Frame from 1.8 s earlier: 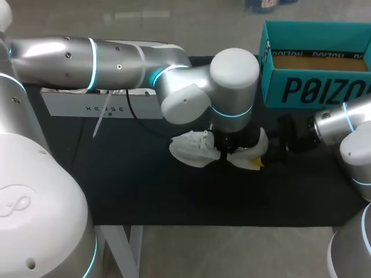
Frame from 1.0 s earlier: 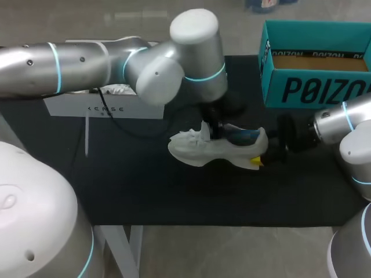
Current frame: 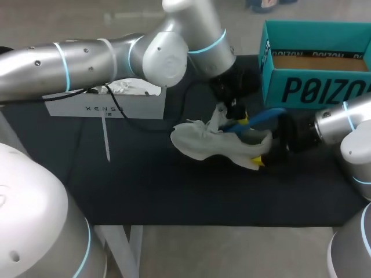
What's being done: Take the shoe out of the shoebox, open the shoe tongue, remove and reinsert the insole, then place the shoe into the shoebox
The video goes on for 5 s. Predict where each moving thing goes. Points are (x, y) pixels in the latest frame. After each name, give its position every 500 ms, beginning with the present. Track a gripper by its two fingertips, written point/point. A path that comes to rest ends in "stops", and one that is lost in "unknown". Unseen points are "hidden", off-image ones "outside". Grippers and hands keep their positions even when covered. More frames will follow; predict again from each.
blue and black insole: (243, 125) (261, 103) (277, 84) (290, 68) (289, 72) (283, 69) (270, 68) (256, 70) (241, 73) (233, 70) (228, 71)
robot's left gripper: (245, 123)/(245, 123) (274, 94)/(274, 94) (272, 85)/(272, 85) (290, 53)/(290, 54) (286, 65)/(286, 65) (282, 58)/(282, 58) (263, 55)/(263, 55) (251, 66)/(251, 66) (230, 69)/(230, 69) (222, 63)/(222, 63) (215, 65)/(215, 65)
robot's right gripper: (252, 162)/(253, 145) (252, 162)/(253, 145) (252, 162)/(253, 145) (252, 162)/(253, 145) (252, 162)/(253, 145) (252, 162)/(253, 145) (252, 162)/(253, 145) (252, 162)/(253, 145) (252, 157)/(254, 135) (254, 150)/(257, 127) (256, 141)/(260, 117)

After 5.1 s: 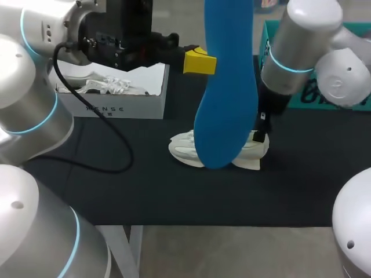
white sneaker: (218, 147) (218, 147) (218, 147) (218, 147) (220, 146) (221, 145) (223, 135) (224, 125) (224, 124) (224, 122) (224, 125)
robot's right gripper: (256, 142)/(260, 118) (253, 143)/(257, 119) (255, 141)/(257, 117) (248, 137)/(251, 113) (234, 139)/(237, 123) (239, 134)/(239, 133) (243, 129)/(244, 128) (235, 121)/(236, 121) (237, 130)/(238, 131) (236, 126)/(237, 126) (231, 131)/(237, 131)

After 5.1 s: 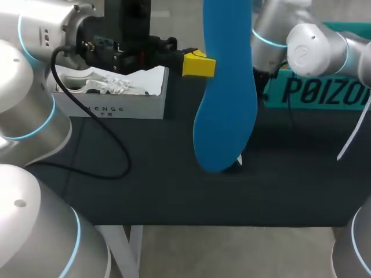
blue and black insole: (226, 74) (226, 74) (226, 74) (226, 74) (226, 74) (216, 73) (213, 66) (220, 57) (223, 58) (233, 64) (238, 72)
robot's left gripper: (213, 67)/(213, 68) (213, 67)/(213, 68) (213, 67)/(213, 68) (213, 67)/(213, 68) (213, 67)/(213, 68) (209, 74)/(208, 74) (204, 64)/(204, 65) (211, 57)/(211, 58) (209, 57)/(208, 57) (224, 68)/(224, 69) (227, 77)/(227, 78)
robot's right gripper: (226, 124)/(236, 124) (229, 110)/(249, 114) (251, 55)/(263, 76) (266, 42)/(267, 70) (265, 34)/(267, 62) (262, 32)/(264, 61) stops

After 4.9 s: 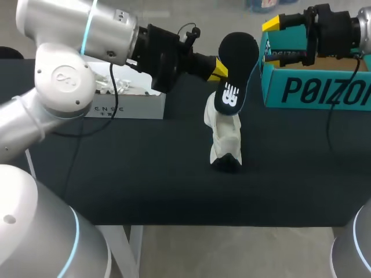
blue and black insole: (237, 72) (246, 71) (248, 73) (245, 77) (242, 81) (237, 85) (233, 89) (233, 92) (233, 92) (236, 90) (244, 85)
robot's left gripper: (226, 75)/(226, 75) (237, 75)/(237, 75) (240, 73)/(238, 75) (232, 53)/(212, 74) (225, 38)/(192, 53) (234, 28)/(195, 37) (244, 24)/(205, 30) (251, 26)/(212, 31) (252, 26)/(213, 32) (259, 31)/(222, 44) (239, 25)/(208, 48)
robot's right gripper: (262, 30)/(263, 57) (254, 43)/(254, 59) (252, 54)/(252, 55) (249, 62)/(249, 63) (244, 64)/(245, 66) (238, 69)/(238, 70) (234, 74)/(235, 75) (235, 75)/(235, 76) (235, 75)/(235, 77) (236, 74)/(236, 76) (249, 65)/(249, 66)

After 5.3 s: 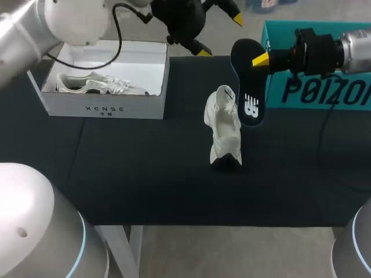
blue and black insole: (250, 81) (251, 76) (246, 74) (243, 76) (242, 75) (242, 75) (241, 78) (236, 82) (238, 78) (239, 81) (239, 81)
robot's left gripper: (239, 27)/(212, 53) (235, 33)/(216, 62) (243, 37)/(230, 67) (242, 41)/(234, 64) (238, 56)/(237, 60) (237, 58)/(236, 60) (235, 62)/(235, 63) (229, 65)/(228, 67) stops
robot's right gripper: (253, 64)/(253, 66) (254, 59)/(253, 60) (249, 56)/(248, 57) (246, 59)/(246, 61) (245, 59)/(245, 61) (249, 62)/(248, 71) (254, 60)/(264, 84) (297, 54)/(311, 77) (309, 57)/(323, 76) stops

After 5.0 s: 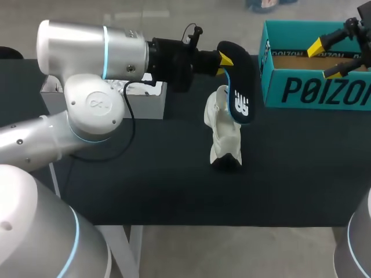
blue and black insole: (239, 81) (231, 116) (234, 126) (237, 135) (239, 143) (233, 142) (228, 142) (226, 140) (229, 137) stops
robot's left gripper: (231, 65)/(230, 66) (221, 104)/(220, 106) (225, 136)/(224, 137) (226, 135)/(225, 136) (229, 128)/(228, 129) (218, 130)/(217, 131) (219, 131)/(218, 132) (219, 131)/(218, 132) (219, 121)/(218, 123) (228, 127)/(227, 129) (224, 129)/(223, 131)

